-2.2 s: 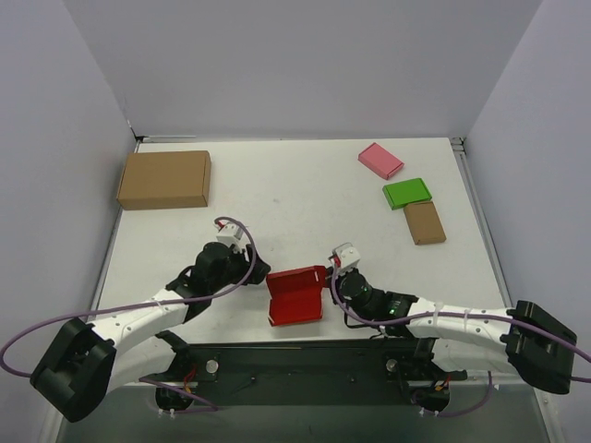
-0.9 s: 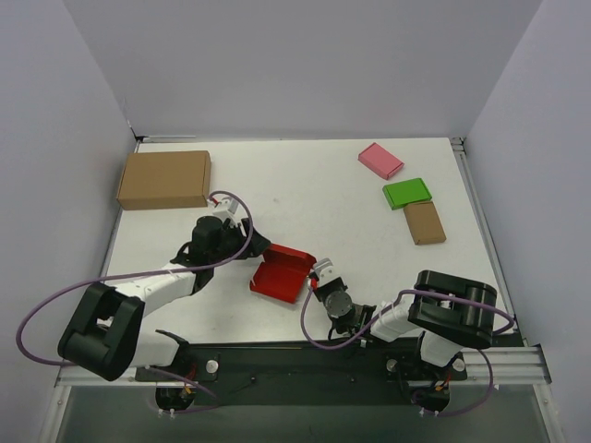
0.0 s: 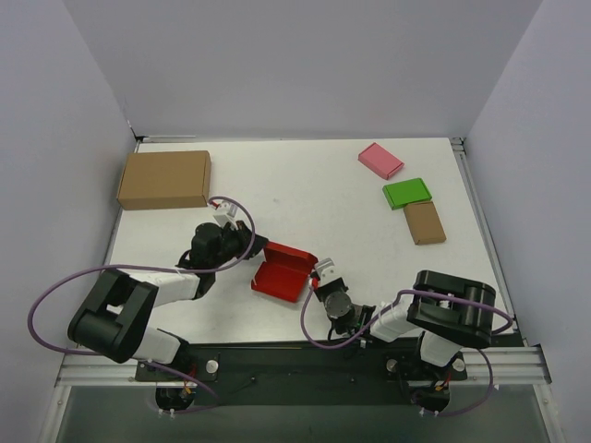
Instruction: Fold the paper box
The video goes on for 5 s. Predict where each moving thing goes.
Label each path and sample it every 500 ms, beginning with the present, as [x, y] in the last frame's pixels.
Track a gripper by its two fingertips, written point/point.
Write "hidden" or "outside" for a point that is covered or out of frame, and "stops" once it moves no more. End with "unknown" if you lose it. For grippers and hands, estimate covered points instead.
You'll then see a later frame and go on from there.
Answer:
red paper box: [283, 271] [286, 274] [287, 275] [285, 277] [283, 280] [285, 284] [289, 286] [291, 288] stops
robot's left gripper: [266, 240]/[267, 240] [265, 243]/[267, 243] [267, 243]/[269, 243] [267, 244]/[268, 244] [266, 247]/[268, 247] [267, 251]/[269, 252] [267, 257]/[269, 257] [267, 262]/[268, 262] stops
robot's right gripper: [317, 266]/[321, 265] [315, 274]/[340, 264] [317, 289]/[342, 276] [306, 271]/[324, 274] [301, 265]/[315, 272] [303, 262]/[317, 270] [301, 258]/[312, 265] [304, 261]/[309, 265] [305, 254]/[307, 257] [309, 265]/[320, 275] [326, 269]/[345, 275]

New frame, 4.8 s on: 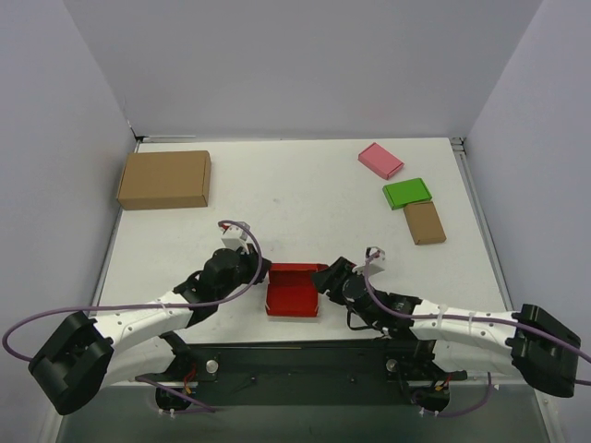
red paper box: [294, 290] [295, 290] [295, 291] [295, 290] [299, 287] [304, 289] [306, 290] [305, 290] [303, 286] [299, 276] [297, 270]
robot's left gripper: [268, 262]/[270, 262] [269, 262]/[270, 262] [269, 263]/[271, 263] [270, 263]/[271, 263] [271, 264]/[272, 264] [263, 262]/[278, 267] [261, 263]/[279, 271] [260, 270]/[277, 278] [255, 269]/[273, 277] [257, 274]/[274, 283] [260, 263]/[278, 271]
robot's right gripper: [312, 275]/[326, 281] [340, 257]/[363, 265] [325, 275]/[343, 273] [321, 284]/[334, 281] [315, 275]/[327, 269] [310, 270]/[324, 262] [315, 273]/[333, 265] [322, 275]/[332, 269] [327, 270]/[330, 268] [329, 268]/[332, 267] [329, 273]/[332, 272]

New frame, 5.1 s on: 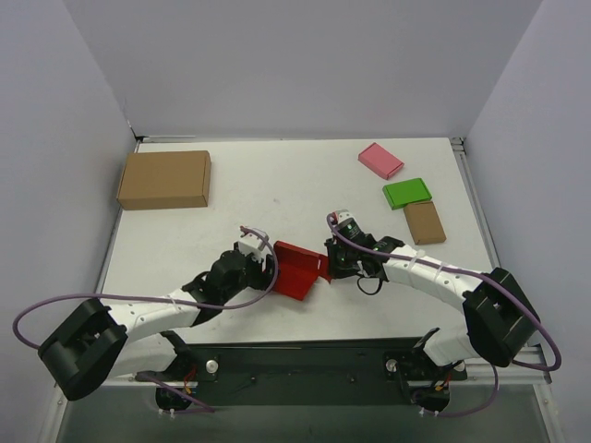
red paper box: [297, 269] [293, 273] [291, 276] [290, 276] [288, 278] [284, 280] [280, 282] stops
robot's left gripper: [261, 261]/[280, 269] [266, 255]/[283, 262] [266, 255]/[277, 259] [273, 256]/[274, 256] [272, 257]/[273, 258] stops
robot's right gripper: [328, 273]/[332, 272] [326, 276]/[329, 275] [324, 277]/[328, 276] [318, 278]/[330, 274] [330, 266]/[344, 265] [312, 276]/[321, 273] [306, 284]/[315, 280] [305, 287]/[316, 281] [300, 287]/[310, 281] [295, 287]/[306, 280] [293, 287]/[305, 279]

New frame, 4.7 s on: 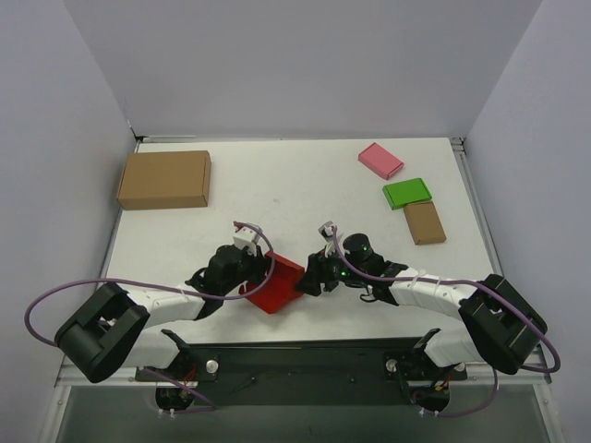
red paper box: [275, 281] [276, 282] [278, 283] [280, 284] [286, 279] [290, 280] [284, 281] [279, 282] [278, 284] [278, 282] [277, 278]
robot's left gripper: [269, 261]/[270, 261] [271, 260]/[272, 260] [271, 260]/[272, 260] [268, 262]/[269, 263] [270, 264]/[271, 264] [271, 266]/[272, 267] [261, 265]/[262, 265] [256, 264]/[258, 264] stops
robot's right gripper: [295, 287]/[305, 279] [293, 288]/[304, 280] [294, 287]/[305, 279] [297, 282]/[307, 277] [304, 274]/[312, 271] [306, 274]/[319, 270] [313, 278]/[334, 272] [288, 286]/[300, 281] [290, 302]/[298, 298] [294, 295]/[303, 293] [295, 291]/[315, 283]

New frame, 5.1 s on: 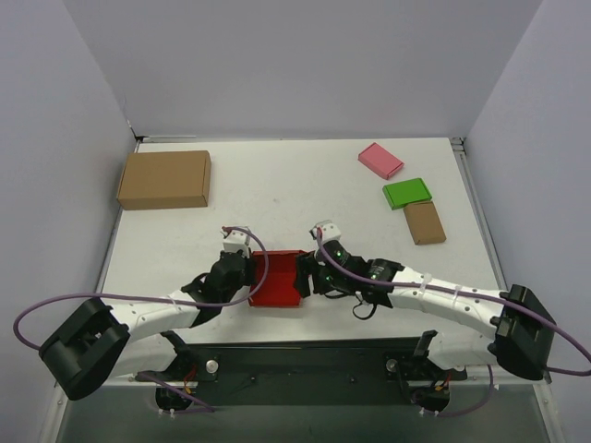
robot's right gripper: [296, 284]/[317, 276] [301, 272]/[321, 266] [310, 267]/[314, 266] [301, 269]/[305, 268] [294, 270]/[302, 267] [288, 271]/[302, 267] [303, 253]/[324, 248] [309, 272]/[321, 268] [298, 271]/[308, 267] [294, 270]/[303, 265] [296, 265]/[302, 262]

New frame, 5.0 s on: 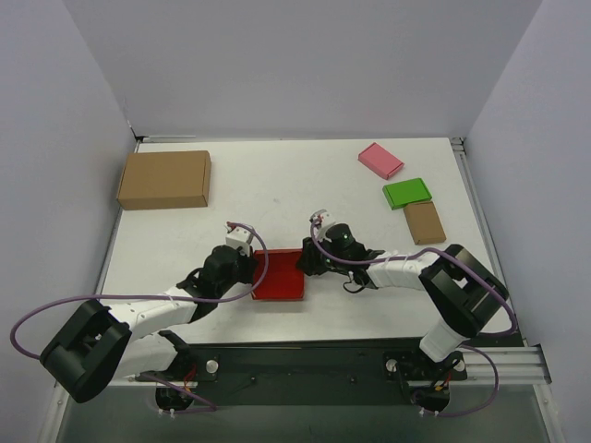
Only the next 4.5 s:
red paper box: [278, 274] [283, 274] [287, 273] [286, 272] [284, 272] [283, 273] [286, 274] [290, 275] [289, 275] [298, 270]
robot's left gripper: [256, 261]/[257, 261] [257, 262]/[258, 262] [259, 262]/[260, 262] [262, 261]/[263, 261] [263, 257]/[264, 258] [263, 258]/[264, 258] [263, 260]/[265, 260] [255, 258]/[268, 261] [256, 257]/[275, 264] [248, 250]/[269, 258]
robot's right gripper: [296, 265]/[302, 262] [300, 260]/[304, 258] [306, 254]/[310, 253] [308, 255]/[315, 253] [310, 263]/[333, 259] [305, 270]/[324, 266] [308, 266]/[313, 265] [309, 265]/[314, 264] [308, 265]/[313, 264] [314, 266]/[319, 265]

